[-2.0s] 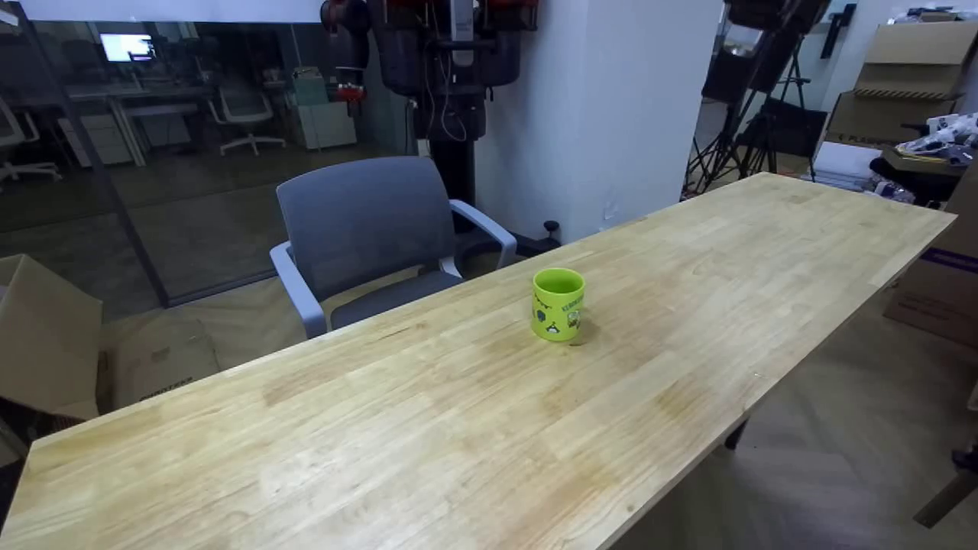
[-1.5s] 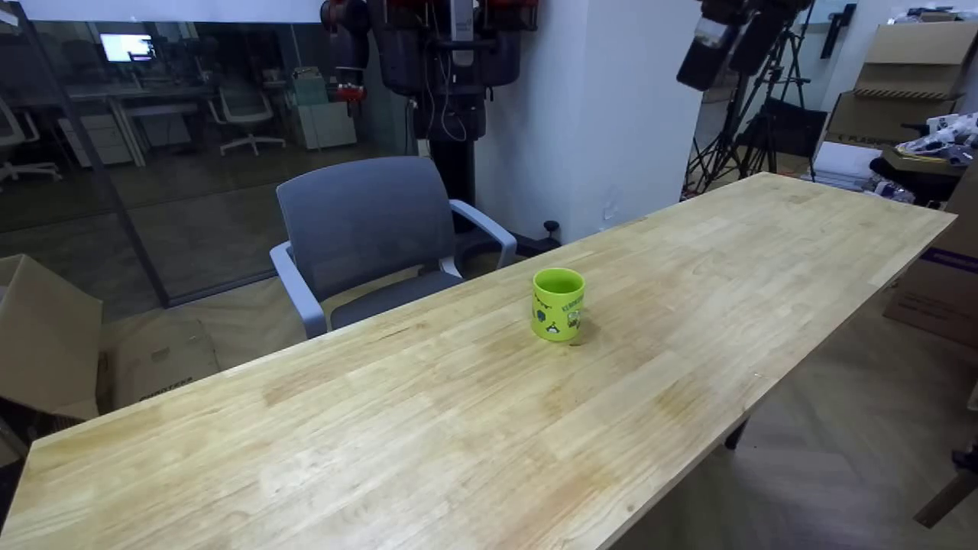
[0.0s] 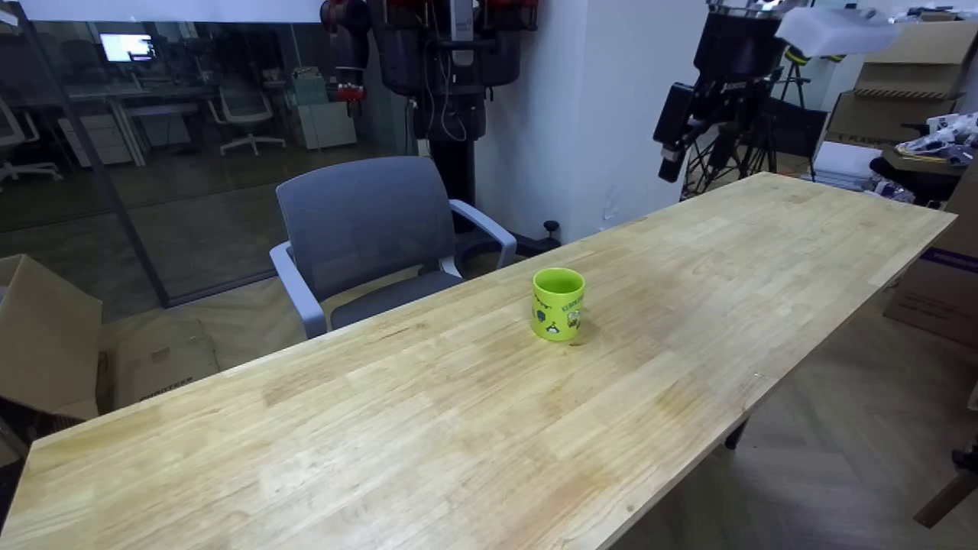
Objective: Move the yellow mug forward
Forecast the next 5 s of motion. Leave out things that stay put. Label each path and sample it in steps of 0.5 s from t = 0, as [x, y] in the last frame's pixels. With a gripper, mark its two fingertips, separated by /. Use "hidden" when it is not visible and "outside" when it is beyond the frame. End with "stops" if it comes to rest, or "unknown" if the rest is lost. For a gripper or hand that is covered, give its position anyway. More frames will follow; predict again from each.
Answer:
gripper: [714, 166]/[669, 178] [638, 198]/[613, 207] [629, 209]/[607, 220] [626, 225]/[603, 247] [620, 236]/[598, 259] [612, 260]/[595, 283] [611, 263]/[593, 286] [604, 244]/[576, 263] [593, 250]/[561, 267] [577, 250]/[539, 265] [583, 258]/[539, 270]

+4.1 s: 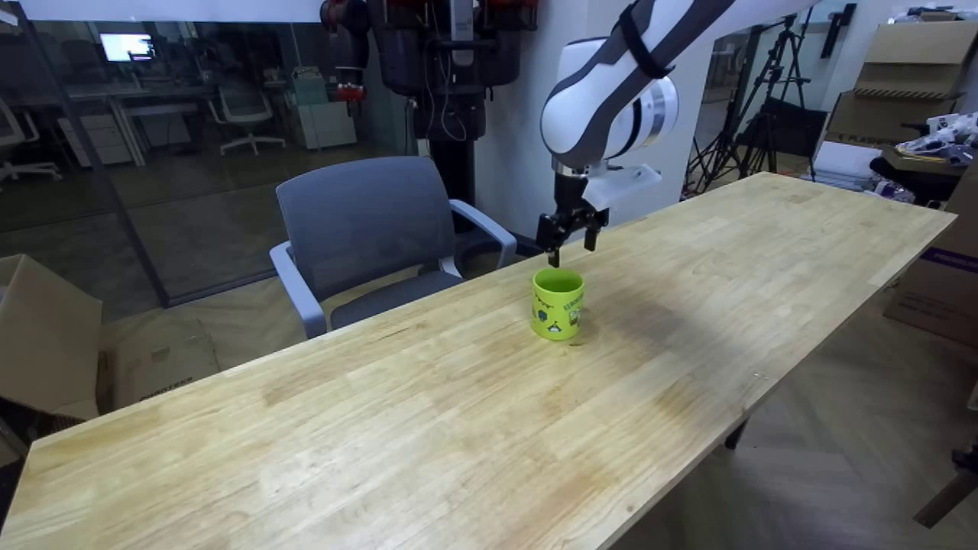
gripper: [588, 250]/[555, 266] [575, 253]/[536, 268] [588, 257]/[543, 269] [603, 261]/[553, 269] [636, 283]/[582, 284] [646, 269]/[594, 269] [624, 261]/[575, 258] [607, 250]/[561, 243] [613, 274]/[567, 268] [614, 286]/[569, 281] [601, 295]/[572, 292]

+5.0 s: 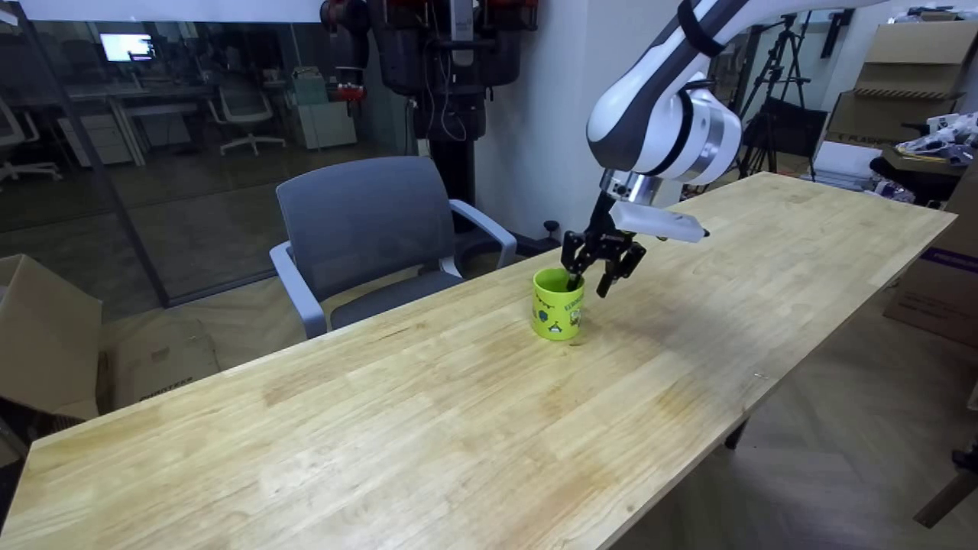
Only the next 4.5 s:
yellow-green printed mug: [558, 304] [559, 307] [570, 320] [606, 354] [634, 341] [659, 329] [644, 316] [618, 304] [574, 318] [564, 330]
gripper: [601, 295]/[572, 292] [584, 296]/[578, 295] [591, 309]/[586, 309] [643, 348]/[637, 349] [696, 337]/[689, 339] [688, 315]/[681, 316] [676, 305]/[669, 304] [651, 306]/[645, 305] [610, 303]/[590, 295] [627, 301]/[596, 284]

